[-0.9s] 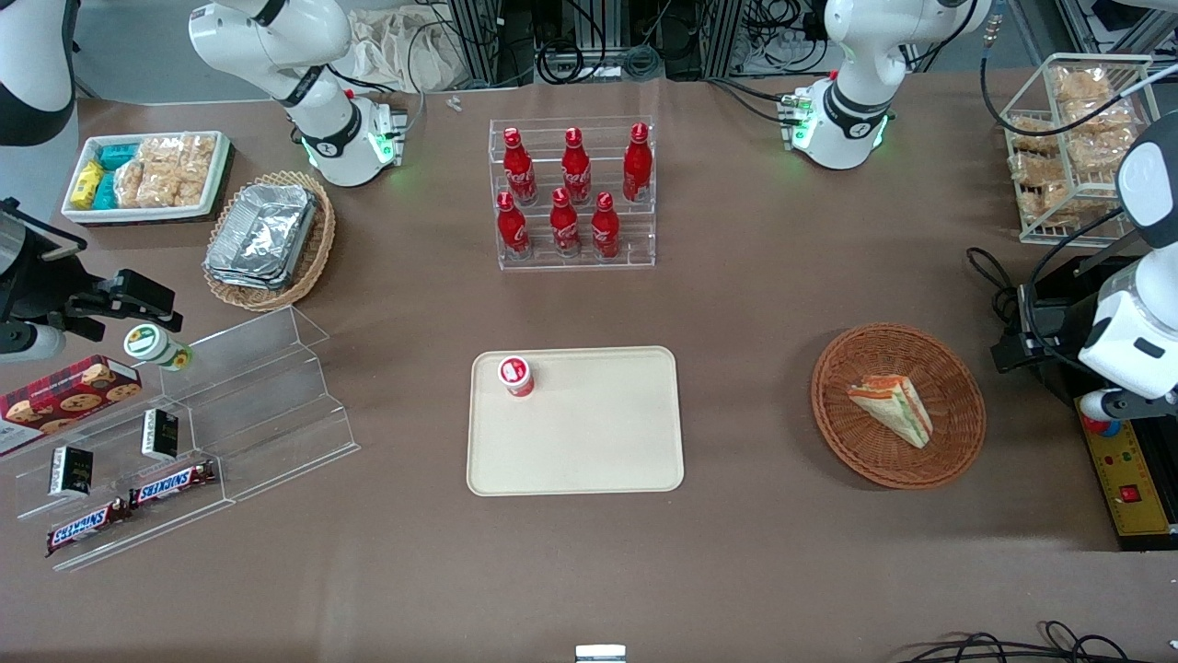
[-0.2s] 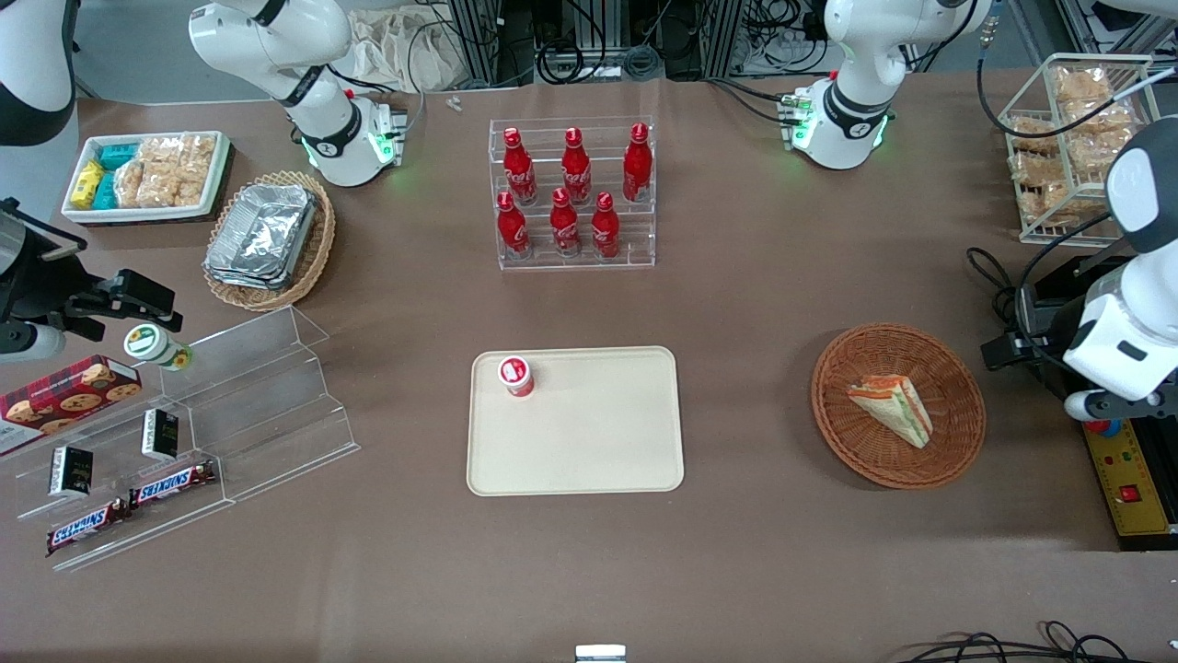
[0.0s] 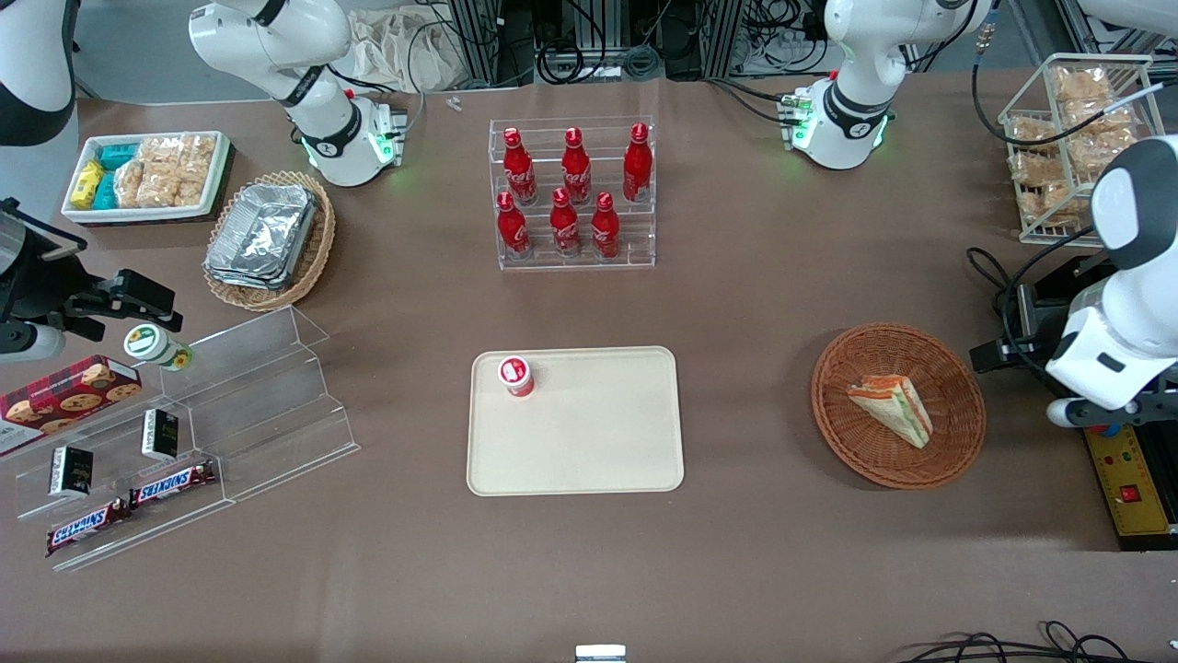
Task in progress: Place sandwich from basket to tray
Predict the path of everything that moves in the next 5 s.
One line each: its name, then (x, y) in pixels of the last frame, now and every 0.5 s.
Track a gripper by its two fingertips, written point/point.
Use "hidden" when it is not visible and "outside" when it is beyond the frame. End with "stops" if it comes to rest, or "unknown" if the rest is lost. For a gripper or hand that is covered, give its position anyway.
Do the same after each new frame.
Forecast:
wrapped triangular sandwich: (893, 407) (893, 407) (893, 407) (893, 407) (893, 407) (893, 407) (906, 394) (917, 378) (854, 365) (779, 362) (719, 382)
gripper: (977, 370)/(1046, 363) (932, 389)/(991, 377) (900, 409)/(950, 385) (893, 412)/(933, 379) (886, 426)/(917, 388) (882, 421)/(910, 385) (902, 398)/(913, 384) (916, 382)/(925, 371) (857, 362)/(867, 355) (778, 349)/(790, 345) (714, 365)/(726, 364)

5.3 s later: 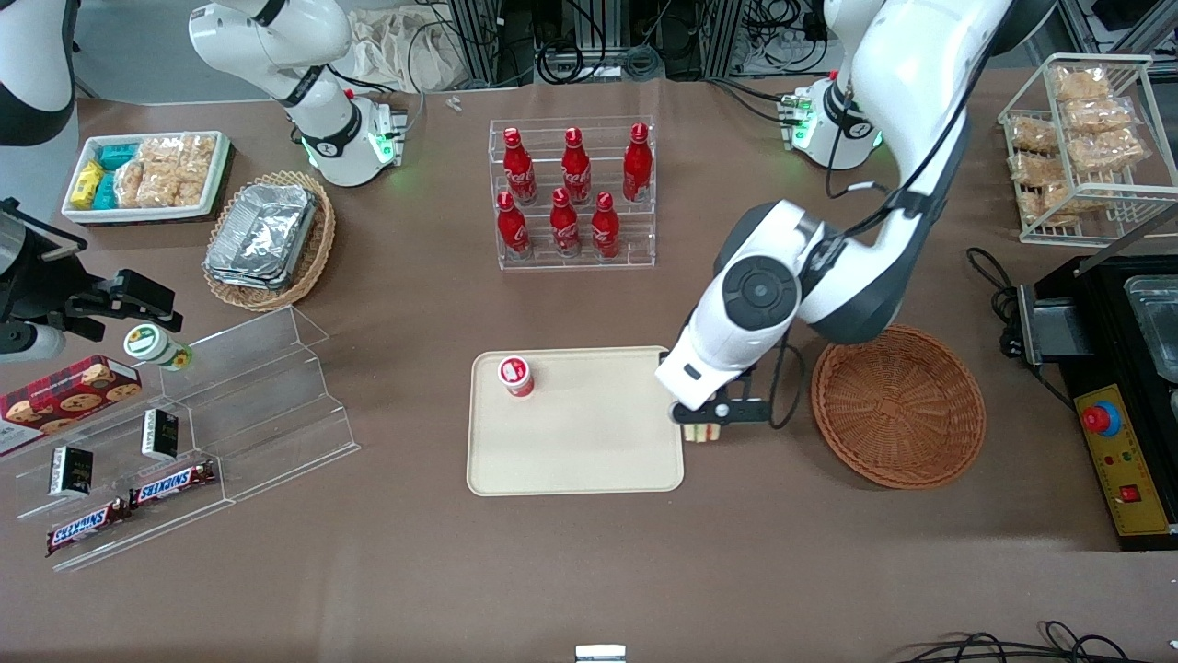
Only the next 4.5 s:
wrapped triangular sandwich: (699, 400) (665, 403) hidden hidden (648, 405) stops
gripper: (691, 379)/(702, 378) (649, 390)/(659, 390) (647, 390)/(658, 390) (637, 397)/(681, 396) (731, 373)/(792, 373) (843, 349)/(914, 348) (909, 346)/(981, 337) (933, 343)/(1005, 331) (964, 344)/(1036, 330) (1006, 336)/(1080, 328)

